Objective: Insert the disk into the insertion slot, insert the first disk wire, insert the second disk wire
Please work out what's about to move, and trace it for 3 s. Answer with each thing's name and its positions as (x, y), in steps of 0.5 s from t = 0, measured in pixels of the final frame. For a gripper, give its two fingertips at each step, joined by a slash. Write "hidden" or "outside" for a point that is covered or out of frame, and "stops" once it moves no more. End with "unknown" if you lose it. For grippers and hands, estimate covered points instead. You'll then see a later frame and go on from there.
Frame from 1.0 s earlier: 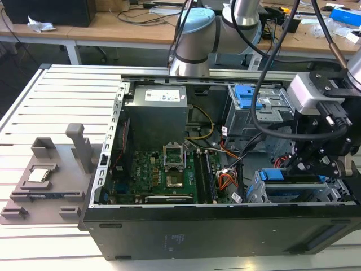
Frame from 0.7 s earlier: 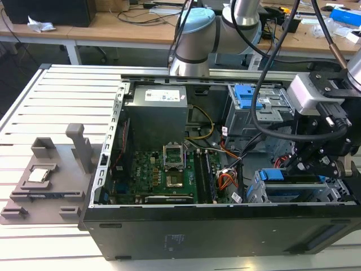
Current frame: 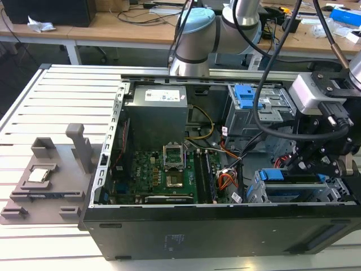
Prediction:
gripper: (295, 163)/(296, 165) (296, 162)/(297, 165) (297, 166)/(298, 168) (296, 168)/(298, 170) (296, 168)/(297, 170) (299, 161)/(302, 167) (303, 158)/(303, 158)

